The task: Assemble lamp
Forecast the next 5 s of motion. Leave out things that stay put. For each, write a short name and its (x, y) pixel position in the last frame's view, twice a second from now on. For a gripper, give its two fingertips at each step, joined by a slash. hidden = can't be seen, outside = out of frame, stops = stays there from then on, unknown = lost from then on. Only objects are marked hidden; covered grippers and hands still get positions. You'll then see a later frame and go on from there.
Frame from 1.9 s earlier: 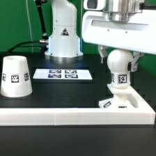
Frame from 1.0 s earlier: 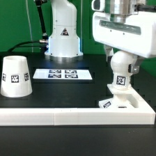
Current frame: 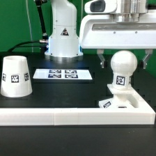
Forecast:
white lamp bulb: (123, 70) (123, 70) (123, 70) (123, 70) (123, 70) (123, 70) (119, 70) (118, 70) (120, 70) (121, 70) (123, 70)
white lamp base: (119, 101) (119, 101) (119, 101) (119, 101) (119, 101) (119, 101) (116, 101) (115, 101) (116, 101) (117, 101) (119, 101)
gripper: (108, 68)/(139, 68) (109, 69)/(135, 66) (112, 70)/(130, 66) (121, 70)/(125, 65) (130, 70)/(124, 64) (128, 70)/(121, 65) (122, 70)/(119, 65) (114, 69)/(125, 67) (111, 68)/(129, 67) (109, 67)/(132, 68) (110, 66)/(136, 69)

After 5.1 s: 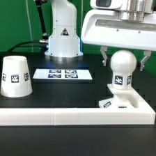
white lamp bulb: (123, 69) (123, 69) (122, 69) (122, 69) (120, 69) (119, 69) stops
white lamp base: (119, 101) (119, 101) (119, 101) (118, 100) (117, 100) stops
gripper: (110, 66)/(136, 69) (109, 65)/(134, 69) (114, 64)/(131, 70) (118, 64)/(127, 70) (120, 63)/(135, 70) (126, 56)/(147, 63) (127, 55)/(151, 61) (121, 46)/(147, 48) (113, 49)/(139, 51) (78, 52)/(105, 53) (54, 53)/(81, 55)

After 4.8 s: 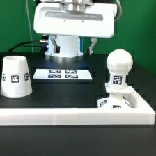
white conical lamp shade: (16, 77) (16, 77) (16, 77) (16, 77) (16, 77) (17, 77) (24, 76) (32, 75) (51, 55) (66, 40) (81, 33)
gripper: (59, 53)/(86, 55) (46, 52)/(72, 54) (15, 50)/(41, 52) (16, 54)/(41, 56) (16, 61)/(41, 64) (18, 66)/(39, 69) (31, 68)/(33, 69) (47, 67)/(49, 68) (73, 45)/(75, 45) (80, 32)/(81, 32) (94, 23)/(96, 23)

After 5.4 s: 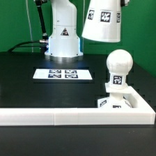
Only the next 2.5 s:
white lamp bulb: (119, 69) (119, 69) (117, 69) (116, 70) hidden hidden
white lamp base: (116, 100) (116, 101) (114, 101) (113, 101) (108, 101) (104, 101)
white conical lamp shade: (104, 18) (115, 34) (119, 50) (118, 62) (112, 69) (107, 72)
gripper: (119, 7)/(121, 7) (134, 20)/(136, 20) (134, 43)/(136, 43) (135, 54)/(137, 54) (126, 52)/(139, 53) (118, 41)/(149, 44)

